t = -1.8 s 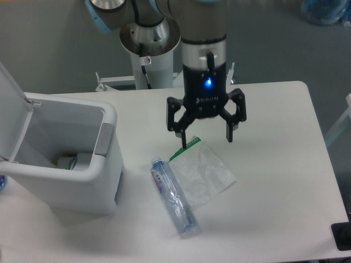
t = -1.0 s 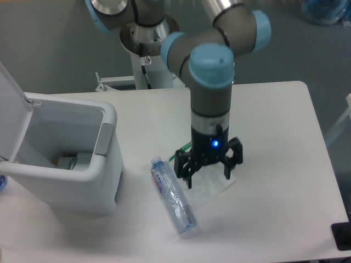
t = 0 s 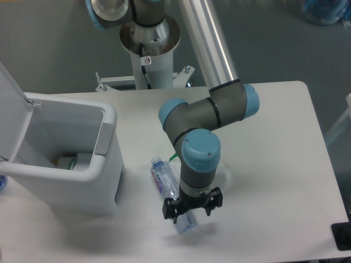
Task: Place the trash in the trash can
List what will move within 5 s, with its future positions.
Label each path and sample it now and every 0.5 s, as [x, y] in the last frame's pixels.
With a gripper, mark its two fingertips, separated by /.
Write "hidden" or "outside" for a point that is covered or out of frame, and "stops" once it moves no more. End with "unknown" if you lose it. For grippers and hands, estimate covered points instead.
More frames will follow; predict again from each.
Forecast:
clear plastic bottle: [174, 197] [174, 197] [174, 197] [174, 197] [173, 197] [173, 196] [174, 195] [177, 195] [185, 197] [198, 197] [212, 188]
gripper: [207, 213]/[177, 220] [204, 218]/[174, 224] [202, 218]/[173, 225] [204, 218]/[175, 225] [201, 220]/[176, 227] [200, 221]/[176, 227] [199, 221]/[177, 226] [197, 220]/[176, 225] [199, 220]/[177, 225] [234, 224]/[208, 232] [254, 205]/[222, 214]

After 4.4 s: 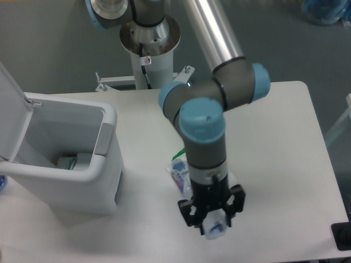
clear plastic bottle: [196, 198] [215, 190] [191, 168] [137, 152] [83, 141] [65, 149] [53, 158] [46, 164] stops
gripper: [229, 225]/[203, 232] [256, 208]/[225, 217] [224, 181]/[187, 188] [170, 162]/[129, 165] [101, 165]/[58, 164] [70, 163]/[30, 160] [71, 176]/[31, 173] [72, 165]/[20, 159] [170, 164]/[123, 169] [217, 157]/[177, 164] [232, 141]/[201, 151]

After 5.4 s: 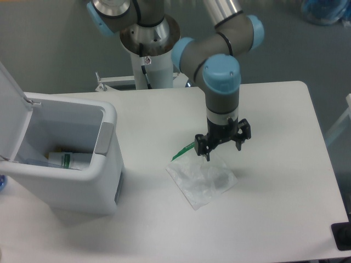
gripper: [237, 149]/[209, 159] [235, 157]/[209, 167] [232, 159]/[207, 169] [233, 163]/[208, 173] [236, 166]/[212, 176] [236, 167]/[212, 178] [234, 168]/[210, 179] stops

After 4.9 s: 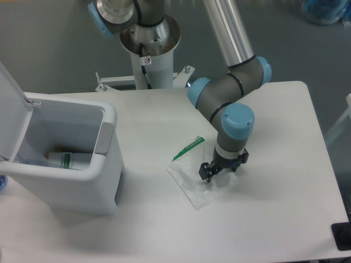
plastic bag with green strip: [202, 173] [203, 173] [203, 172] [205, 170] [211, 169] [216, 163] [193, 148] [136, 130] [77, 129] [59, 133] [51, 138]
gripper: [233, 170]/[210, 179] [232, 170]/[210, 179] [230, 171]/[211, 178] [225, 173]/[214, 177] [222, 171]/[222, 171] [227, 162]/[227, 162] [218, 131]/[218, 131] [131, 121]/[131, 121] [71, 124]/[71, 124] [54, 128]/[54, 128] [47, 133]/[47, 133]

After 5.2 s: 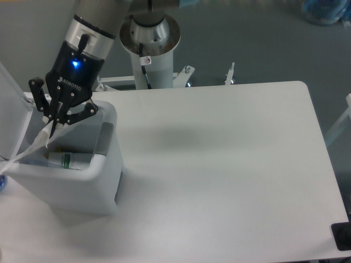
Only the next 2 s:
plastic bag with green strip: [48, 140] [46, 146] [46, 149] [50, 151] [57, 158]
gripper: [48, 136]/[48, 136] [52, 144]/[52, 144] [62, 149]/[42, 140] [82, 137]/[40, 121] [161, 124]/[117, 123]

